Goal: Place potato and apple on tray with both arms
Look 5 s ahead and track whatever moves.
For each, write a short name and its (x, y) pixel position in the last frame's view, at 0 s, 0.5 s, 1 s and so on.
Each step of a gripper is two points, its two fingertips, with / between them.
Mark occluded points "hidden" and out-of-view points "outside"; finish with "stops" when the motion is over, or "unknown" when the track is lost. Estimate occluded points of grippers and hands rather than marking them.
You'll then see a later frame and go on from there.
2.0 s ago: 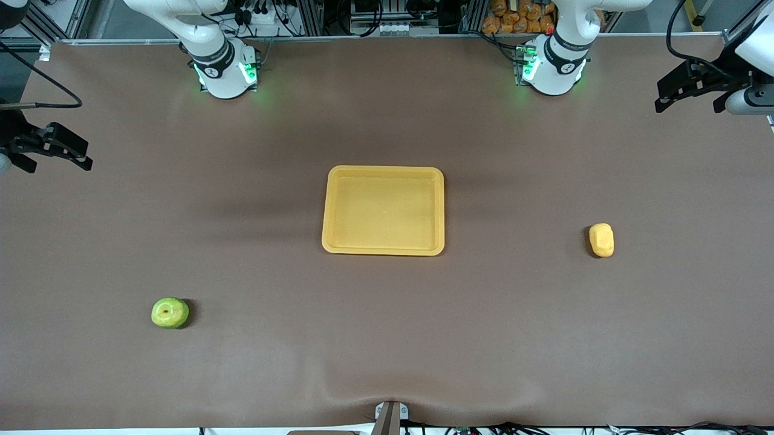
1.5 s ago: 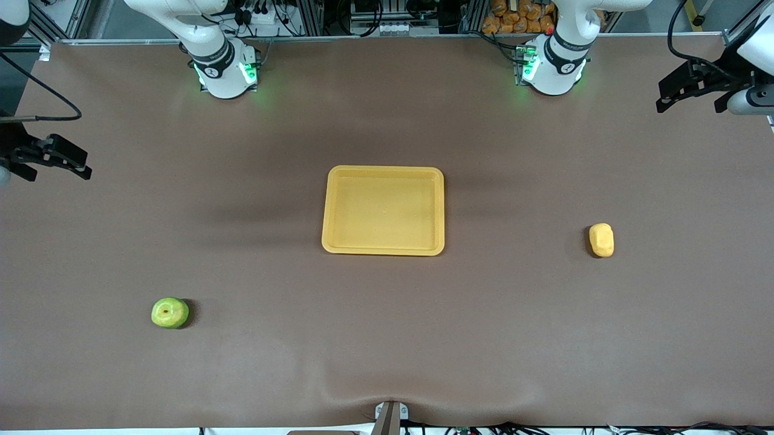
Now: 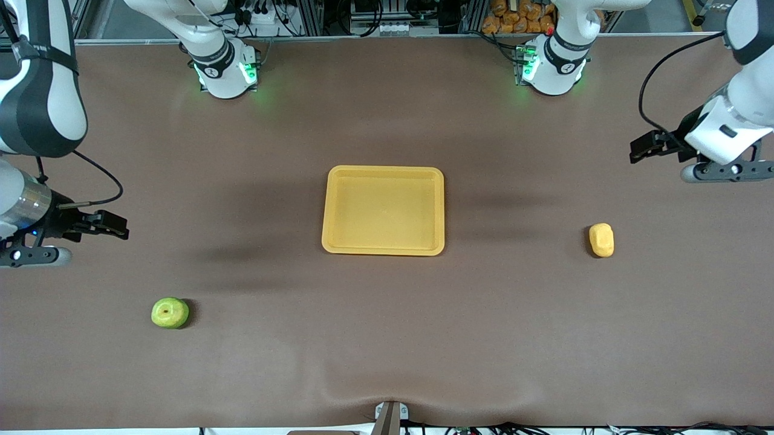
yellow potato: (601, 239) (601, 239) (601, 239) (601, 239) (601, 239) (601, 239) (601, 239) (598, 241) (592, 245) (564, 246) (530, 246)
robot's left gripper: (636, 163)/(682, 161) (613, 182)/(653, 181) (600, 201)/(637, 199) (595, 229)/(630, 227) (593, 241)/(626, 239) (591, 242)/(622, 240) (592, 243)/(614, 241) (594, 244)/(612, 243) (589, 247)/(607, 247) (567, 246)/(586, 248) (523, 244)/(542, 249)
robot's right gripper: (82, 238)/(126, 235) (103, 259)/(144, 257) (122, 275)/(160, 273) (134, 290)/(170, 288) (135, 313)/(171, 311) (139, 319)/(173, 317) (146, 319)/(180, 316) (153, 318)/(186, 316) (157, 318)/(187, 315) (159, 309)/(188, 307) (154, 305)/(183, 303)

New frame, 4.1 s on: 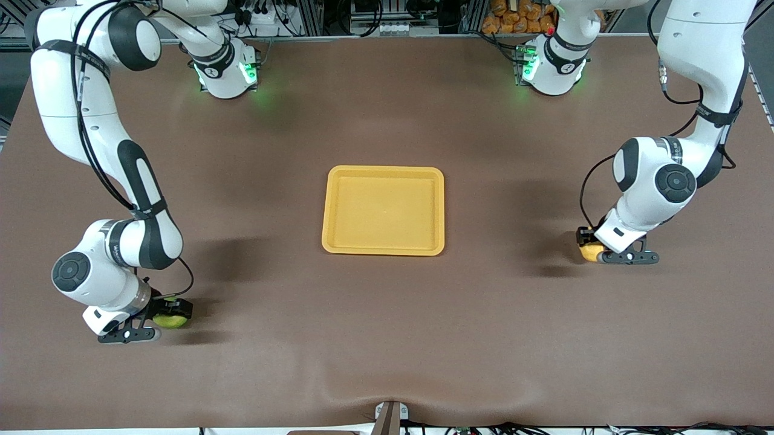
green apple: (171, 313) (169, 307) (166, 302) (164, 297) (164, 286) (159, 268) (168, 244) (198, 221) (233, 216) (266, 213) (300, 211)
yellow potato: (591, 245) (558, 246) (523, 244) (482, 233) (452, 222) hidden hidden hidden hidden hidden (426, 213)
robot's left gripper: (585, 247)/(603, 247) (561, 247)/(580, 250) (517, 243)/(536, 248) (473, 229)/(491, 235) (436, 216)/(453, 220) (419, 210)/(436, 212) (417, 211)/(434, 214) (417, 212)/(434, 214) (417, 212)/(438, 215) (413, 214)/(445, 218) (429, 219)/(464, 220)
robot's right gripper: (157, 317)/(187, 315) (159, 309)/(188, 307) (151, 304)/(181, 302) (152, 303)/(183, 300) (153, 291)/(185, 288) (147, 272)/(181, 268) (153, 248)/(188, 243) (187, 224)/(223, 221) (221, 219)/(255, 218) (250, 215)/(284, 215) (285, 211)/(317, 214)

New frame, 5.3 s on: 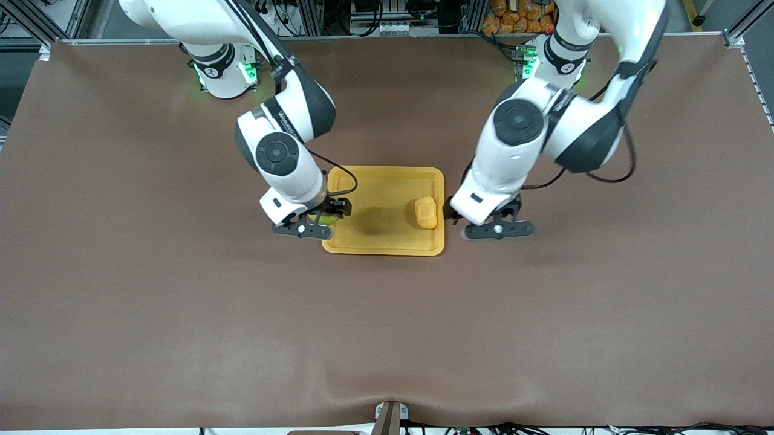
green apple: (325, 210) (338, 209) (344, 206) stops
robot's left gripper: (459, 223)/(498, 220) (523, 222)/(565, 214) (574, 197)/(622, 187) (625, 162)/(680, 155) (655, 141)/(712, 139) (662, 123)/(717, 123) (661, 115)/(717, 115) (663, 115)/(718, 114) (662, 112)/(718, 112) (669, 109)/(726, 109) (653, 106)/(709, 108)
robot's right gripper: (309, 212)/(340, 215) (326, 214)/(354, 217) (331, 211)/(359, 214) (331, 210)/(358, 213) (330, 208)/(357, 211) (328, 210)/(359, 213) (319, 214)/(352, 219) (291, 218)/(326, 227) (258, 217)/(295, 229) (212, 224)/(253, 233) (137, 240)/(180, 245)

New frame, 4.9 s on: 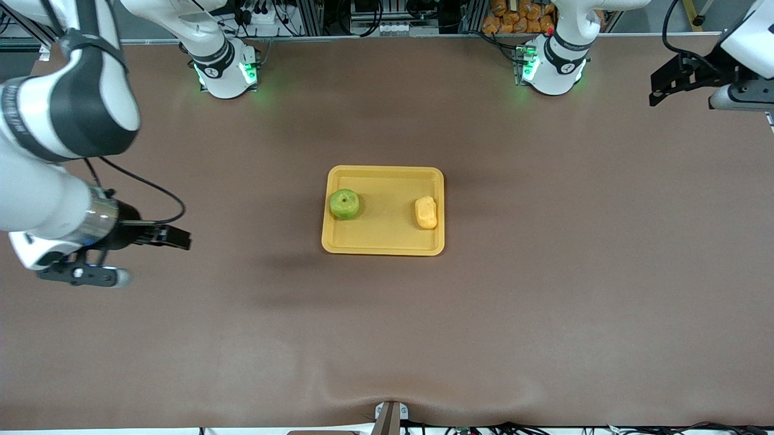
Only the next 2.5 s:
robot's right gripper: (145, 240)/(188, 244) (93, 237)/(138, 241) (45, 214)/(93, 211) (41, 186)/(92, 181) (49, 178)/(99, 166) (39, 172)/(91, 161)

